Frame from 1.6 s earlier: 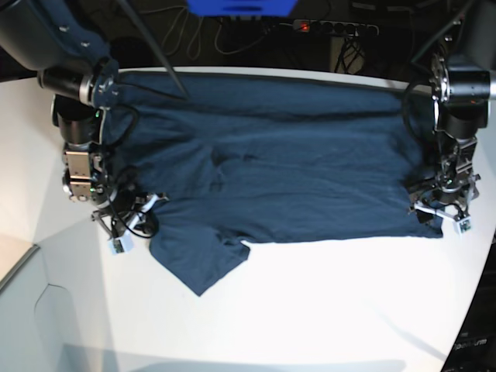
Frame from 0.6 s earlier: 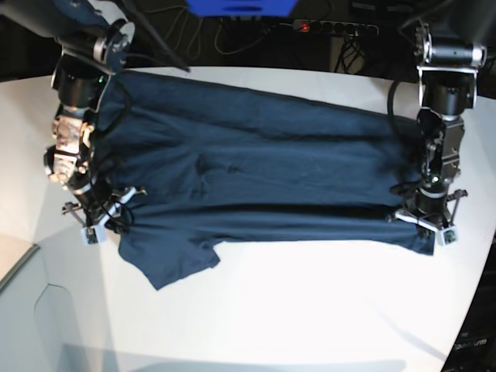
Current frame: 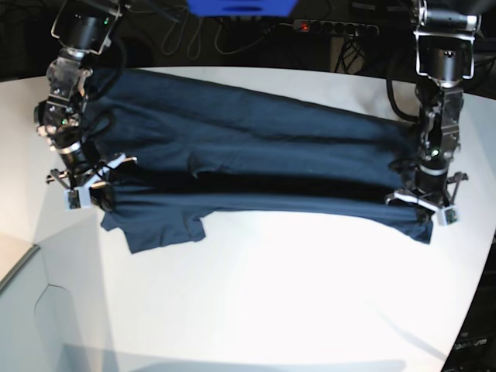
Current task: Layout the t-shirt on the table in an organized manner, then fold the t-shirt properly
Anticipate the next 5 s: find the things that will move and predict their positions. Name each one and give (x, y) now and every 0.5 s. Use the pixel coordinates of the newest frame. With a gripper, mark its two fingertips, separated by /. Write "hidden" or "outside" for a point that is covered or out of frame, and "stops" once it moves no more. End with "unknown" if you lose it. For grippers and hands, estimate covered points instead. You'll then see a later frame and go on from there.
robot's left gripper: (425, 220)/(424, 220) (423, 188)/(414, 191) (449, 208)/(435, 214) (449, 211)/(435, 218) (437, 216)/(423, 222) (436, 216)/(423, 222) (433, 205)/(424, 209) (429, 214)/(429, 214) (431, 221)/(430, 221) (431, 223)/(431, 224) (433, 235)/(432, 235)
robot's right gripper: (111, 208)/(109, 208) (121, 172)/(119, 172) (120, 186)/(101, 192) (121, 193)/(101, 199) (125, 193)/(106, 199) (125, 193)/(105, 199) (123, 228)/(104, 233) (129, 250)/(111, 252) (132, 231)/(117, 233) (149, 217)/(134, 222) (128, 251)/(128, 252)

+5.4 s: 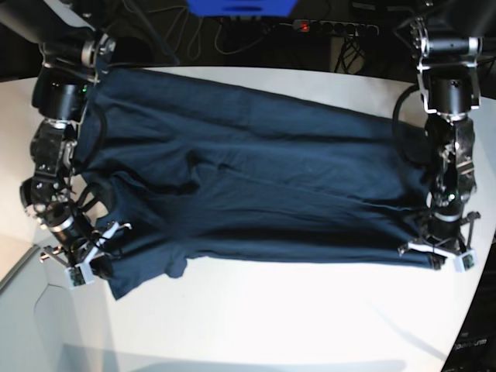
dark blue t-shirt: (245, 178) (252, 164) (248, 146) (245, 145) (242, 143) (241, 140) (239, 139) (237, 139) (220, 138) (218, 138) (215, 138)
robot's left gripper: (436, 261)/(436, 261) (433, 256)/(433, 257) (435, 210)/(435, 210) (438, 184)/(437, 184) (436, 175)/(435, 176) (435, 171)/(434, 171) (438, 166)/(424, 173) (442, 164)/(425, 173) (443, 165)/(426, 174) (438, 175)/(405, 188) (410, 179)/(378, 187)
robot's right gripper: (112, 274)/(111, 275) (117, 229)/(116, 229) (121, 169)/(120, 170) (125, 128)/(124, 128) (128, 116)/(127, 116) (113, 113)/(102, 116) (101, 153)/(78, 156) (134, 165)/(114, 167) (92, 151)/(74, 150) (91, 168)/(67, 168) (120, 135)/(96, 137)

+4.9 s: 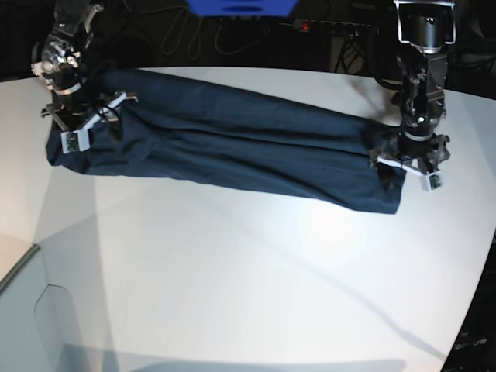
dark blue t-shirt: (215, 138) (215, 139) (229, 146) (220, 148) (199, 145) (198, 145) (198, 144) (195, 143) (192, 143) (190, 143) (196, 144)
robot's left gripper: (420, 175)/(388, 186) (395, 179)/(386, 181) (422, 190)/(420, 192) (316, 192)/(313, 192) (227, 161)/(223, 160) (219, 170)/(209, 166) (193, 172)/(182, 166) (226, 159)/(215, 153) (190, 135)/(181, 128) (237, 171)/(225, 165) (371, 170)/(359, 171)
robot's right gripper: (117, 139)/(93, 142) (120, 130)/(97, 132) (138, 138)/(116, 141) (160, 141)/(138, 146) (162, 143)/(139, 148) (156, 145)/(134, 151) (131, 159)/(106, 165) (90, 151)/(61, 153) (101, 139)/(75, 140) (100, 141)/(75, 140) (108, 146)/(105, 146)

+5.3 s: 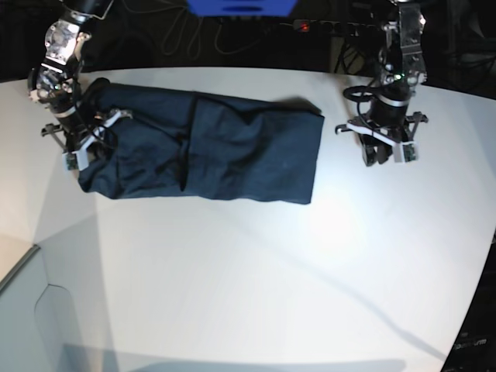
dark blue t-shirt: (199, 145) (214, 157) (239, 157) (253, 160) (260, 161) (259, 160) (258, 158) stops
robot's left gripper: (379, 161)/(369, 163) (346, 168)/(336, 169) (336, 168)/(326, 169) (335, 165)/(325, 166) (336, 165)/(326, 166) (356, 151)/(332, 153) (406, 149)/(382, 154) (433, 150)/(411, 157) stops
robot's right gripper: (107, 151)/(104, 152) (138, 184)/(134, 186) (255, 175)/(252, 178) (274, 165)/(271, 169) (303, 165)/(300, 168) (296, 154)/(276, 179) (228, 169)/(205, 188) (289, 86)/(274, 108) (262, 112)/(245, 134) (310, 65)/(300, 89) (303, 99)/(289, 124)

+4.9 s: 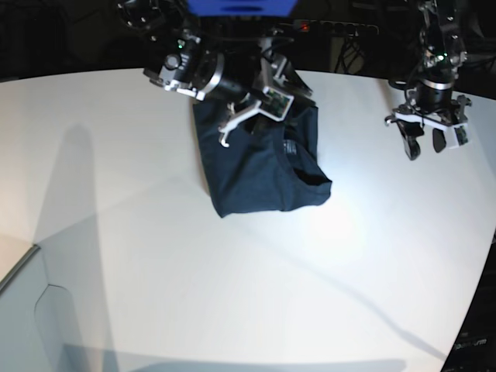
dark blue t-shirt: (260, 156) (260, 156) (260, 156) (260, 156) (260, 156) (261, 155) (257, 163) (244, 182) (235, 193) (209, 173) (186, 153)
robot's left gripper: (435, 148)/(413, 155) (350, 143)/(323, 142) (347, 157)/(321, 157) (354, 170)/(327, 176) (318, 160)/(292, 166) (316, 163)/(298, 168) (305, 169)/(302, 170) (289, 194)/(285, 195) (283, 219)/(279, 219) (213, 206)/(211, 202) (199, 218)/(193, 189)
robot's right gripper: (306, 92)/(293, 117) (253, 135)/(235, 155) (252, 130)/(234, 149) (237, 143)/(219, 161) (236, 172)/(217, 190) (237, 175)/(219, 192) (225, 185)/(208, 196) (140, 212)/(118, 219) (123, 162)/(102, 168) (123, 149)/(102, 155) (109, 137)/(87, 142)

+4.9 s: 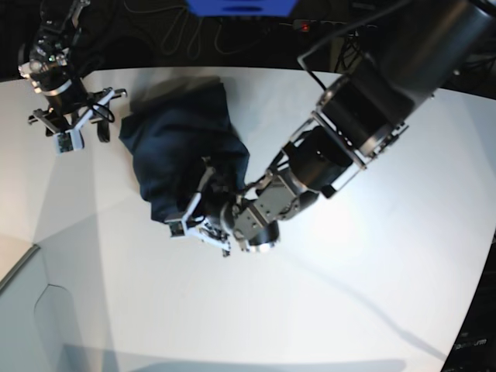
robot's left gripper: (197, 209)/(193, 192) (196, 276)/(181, 233) (316, 274)/(285, 244) (411, 200)/(376, 186) (418, 188)/(382, 175) (417, 188)/(381, 175) (411, 182)/(375, 170) (406, 175)/(370, 163) (406, 175)/(370, 163) (399, 175)/(363, 163) (400, 164)/(364, 152)
robot's right gripper: (107, 140)/(86, 145) (109, 139)/(87, 144) (139, 157)/(117, 164) (218, 187)/(197, 204) (215, 160)/(197, 176) (224, 167)/(207, 184) (234, 202)/(216, 217) (184, 235)/(164, 246) (144, 217)/(125, 223) (127, 195)/(107, 200) (151, 240)/(130, 246)

